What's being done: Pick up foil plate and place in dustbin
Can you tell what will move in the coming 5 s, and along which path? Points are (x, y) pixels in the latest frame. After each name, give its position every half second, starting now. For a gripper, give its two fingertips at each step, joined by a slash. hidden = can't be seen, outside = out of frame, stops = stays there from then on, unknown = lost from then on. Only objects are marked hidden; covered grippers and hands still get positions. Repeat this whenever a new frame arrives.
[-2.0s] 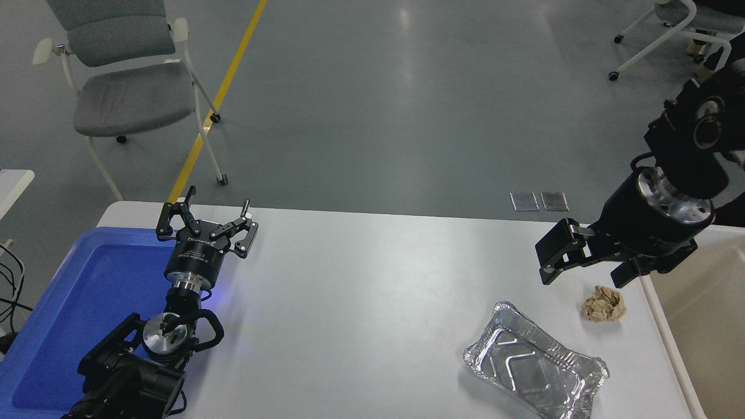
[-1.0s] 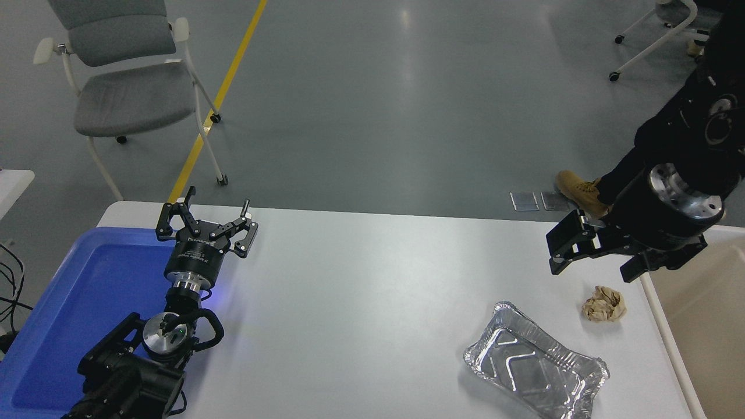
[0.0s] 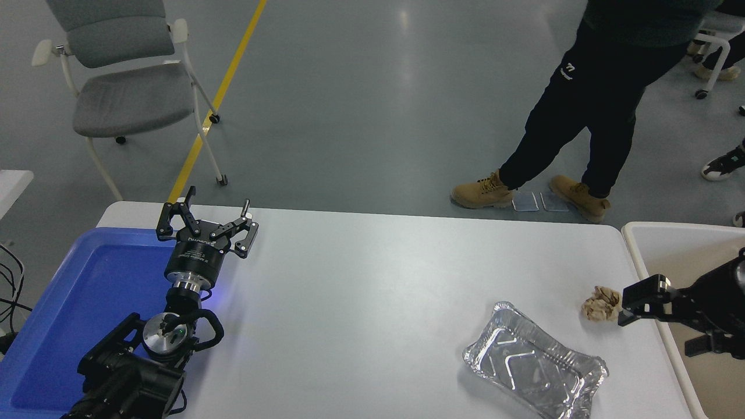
silver foil plate: (536, 362) (536, 362) (536, 362) (536, 362) (535, 362) (528, 365) (560, 322) (628, 260) (684, 201) (739, 123) hidden
robot's right gripper: (625, 324)/(688, 353) (586, 365)/(644, 391) (568, 387)/(623, 409) (574, 395)/(615, 411) (587, 403)/(587, 403) (584, 401)/(584, 401) (618, 350)/(618, 350) (700, 284)/(700, 284) outside outside outside

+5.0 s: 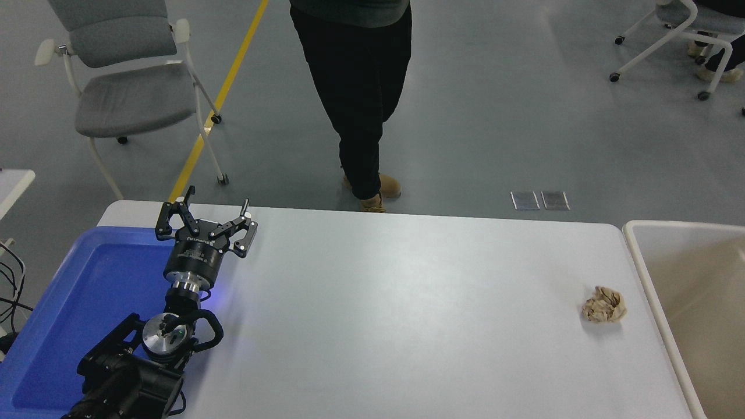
robot's right gripper: outside outside outside outside outside outside outside outside (692, 119)/(718, 163) (614, 117)/(655, 148) (574, 173)/(630, 181)

